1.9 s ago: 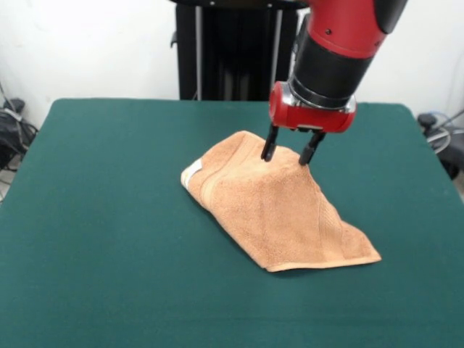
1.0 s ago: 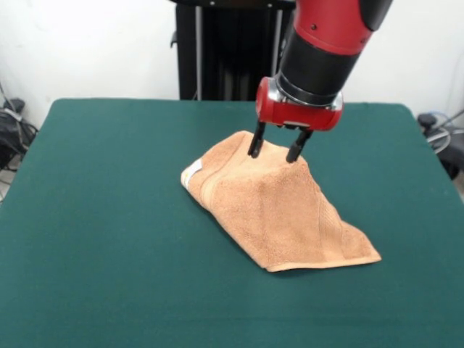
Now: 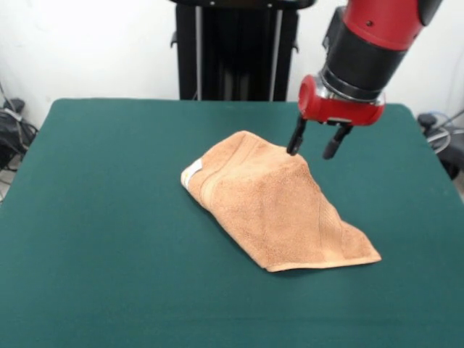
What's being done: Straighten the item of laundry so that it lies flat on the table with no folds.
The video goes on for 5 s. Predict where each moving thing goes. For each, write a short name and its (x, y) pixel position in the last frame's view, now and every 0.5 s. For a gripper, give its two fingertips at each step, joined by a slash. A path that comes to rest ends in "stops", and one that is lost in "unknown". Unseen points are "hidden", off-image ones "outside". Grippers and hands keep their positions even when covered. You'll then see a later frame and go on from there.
orange towel: (275, 207) (275, 207) (275, 207) (275, 207) (275, 207) (273, 206) (270, 206) (269, 206) (266, 207) stops
gripper: (321, 157)/(296, 155) (318, 158)/(293, 156) (311, 160)/(285, 158) (308, 165)/(283, 163) (307, 167)/(282, 165) (298, 166)/(274, 164) (292, 166)/(268, 163) (290, 168)/(266, 165) (279, 168)/(277, 168) stops

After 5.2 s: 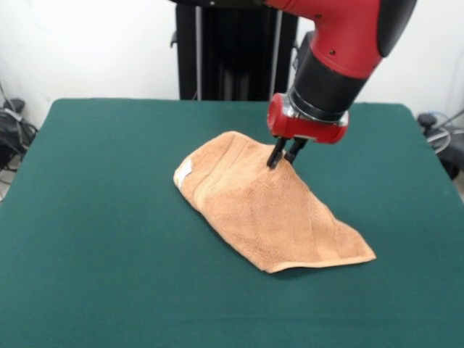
orange towel: (265, 207) (264, 207) (267, 209) (268, 209) (268, 209) (269, 211) (275, 212) (279, 209) (283, 209) (290, 212) (299, 216)
gripper: (277, 168)/(277, 168) (268, 167)/(268, 167) (261, 164)/(261, 163) (262, 163)/(261, 163) (259, 163)/(259, 163) (259, 165)/(259, 165) (270, 163)/(270, 163) (279, 157)/(278, 157) (279, 157)/(279, 157) (284, 160)/(284, 160) (288, 160)/(287, 160)

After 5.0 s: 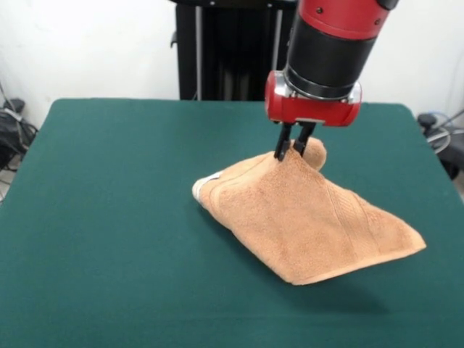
orange towel: (299, 216) (307, 214) (314, 213) (319, 216) (320, 217) (316, 216) (310, 209) (305, 198) (304, 190) (305, 186) (305, 185)
gripper: (288, 160)/(287, 160) (289, 151)/(289, 151) (292, 147)/(292, 147) (298, 149)/(297, 149) (302, 150)/(302, 150) (298, 149)/(298, 149) (286, 147)/(286, 147) (284, 131)/(284, 131) (285, 124)/(285, 124) (285, 120)/(285, 120) (286, 120)/(285, 120)

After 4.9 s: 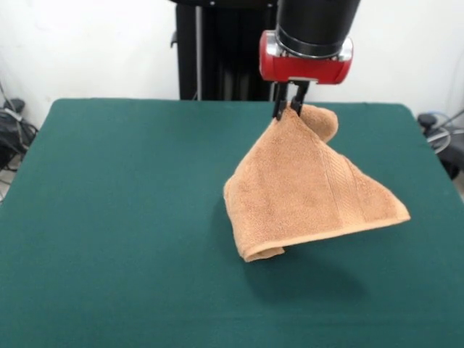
orange towel: (304, 186) (307, 182) (306, 168) (274, 165) (248, 164) (234, 159) (225, 153) (213, 143) (210, 144) (214, 146) (218, 148)
gripper: (286, 120)/(285, 120) (288, 116)/(288, 116) (288, 98)/(288, 98) (255, 94)/(255, 94) (225, 93)/(224, 93) (213, 90)/(213, 90) (200, 77)/(199, 77) (191, 69)/(191, 69) (188, 72)/(188, 72) (192, 74)/(192, 74) (199, 75)/(199, 75)

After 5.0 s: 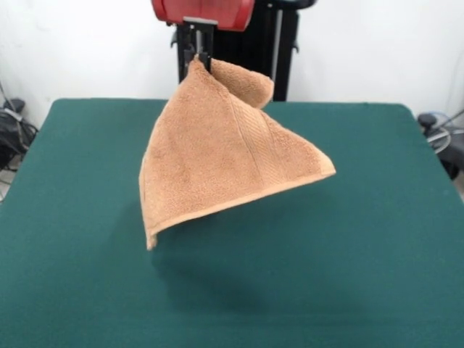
orange towel: (218, 148) (226, 162) (220, 231) stops
gripper: (199, 75)/(199, 75) (228, 81)/(198, 79) (250, 89)/(217, 87) (263, 96)/(229, 94) (250, 124)/(215, 123) (232, 155)/(198, 155) (220, 160)/(186, 160) (232, 162)/(198, 162) (248, 163)/(214, 164) (262, 163)/(229, 165) (261, 165)/(229, 167)

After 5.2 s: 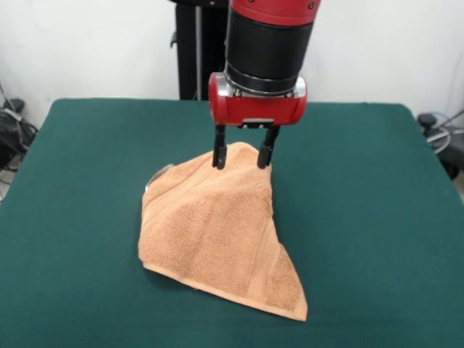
gripper: (258, 166)/(227, 168) (254, 167)/(223, 168) (271, 172)/(242, 173) (269, 174)/(240, 175) (248, 181)/(219, 181) (237, 184)/(206, 184) (248, 186)/(217, 187) (273, 191)/(242, 194) (285, 196)/(255, 201) (286, 196)/(256, 201) (291, 179)/(259, 185)

